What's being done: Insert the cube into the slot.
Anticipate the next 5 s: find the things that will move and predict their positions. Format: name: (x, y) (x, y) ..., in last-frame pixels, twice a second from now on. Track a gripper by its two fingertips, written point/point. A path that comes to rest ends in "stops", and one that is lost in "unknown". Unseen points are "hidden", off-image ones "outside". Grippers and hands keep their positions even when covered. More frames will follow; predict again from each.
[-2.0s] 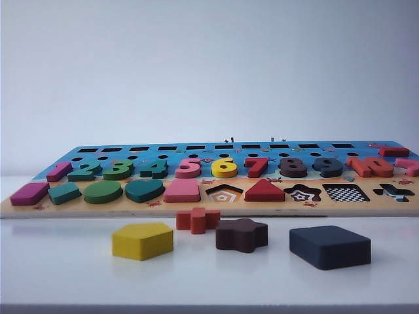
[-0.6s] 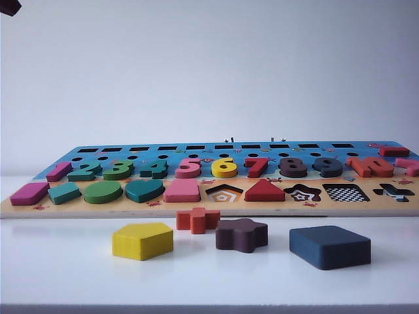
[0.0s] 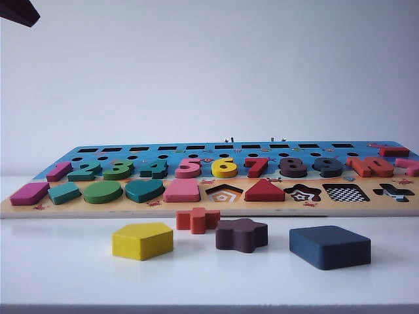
dark blue square block: (330, 247) (330, 247) (330, 247) (330, 247) (330, 247) (330, 247) (330, 247) (330, 247) (330, 247) (330, 247) (328, 237)
robot's left gripper: (37, 17)/(37, 17) (42, 9)/(42, 9) outside outside outside outside stops
robot's right gripper: outside outside outside outside outside outside (271, 90)/(369, 142) (269, 185)/(370, 209) (271, 238)/(366, 245) (283, 247)/(361, 250) (299, 263)/(349, 263)

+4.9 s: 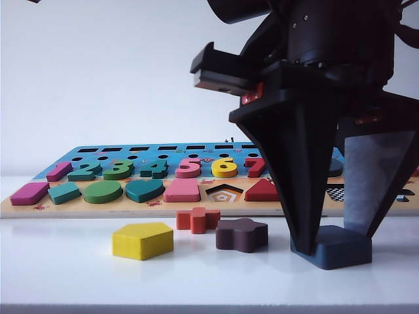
dark blue square block: (331, 247) (306, 171) (308, 107) (335, 115) (339, 144) (345, 159) (340, 174) (341, 175) (343, 179) (345, 181) (346, 183)
robot's right gripper: (296, 263)/(351, 263) (293, 233)/(335, 234) (299, 106)/(331, 110) (322, 117)/(355, 121) (320, 151)/(353, 153) (327, 164)/(360, 165) (319, 181)/(352, 182) (321, 181)/(354, 182) (323, 186)/(356, 187) (326, 186)/(359, 187) (326, 190)/(359, 191)

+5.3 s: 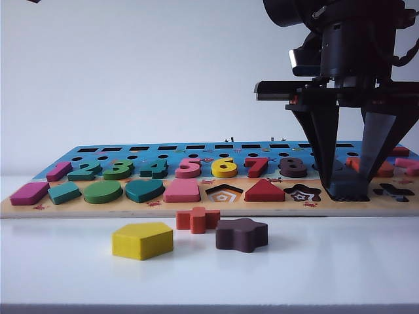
robot's right gripper: (325, 190)/(358, 191) (323, 191)/(356, 192) (332, 194)/(365, 195) (328, 194)/(360, 194) (322, 193)/(361, 194) (316, 189)/(361, 190) (322, 137)/(363, 142) (346, 23)/(350, 24) outside (405, 9)/(405, 9) outside

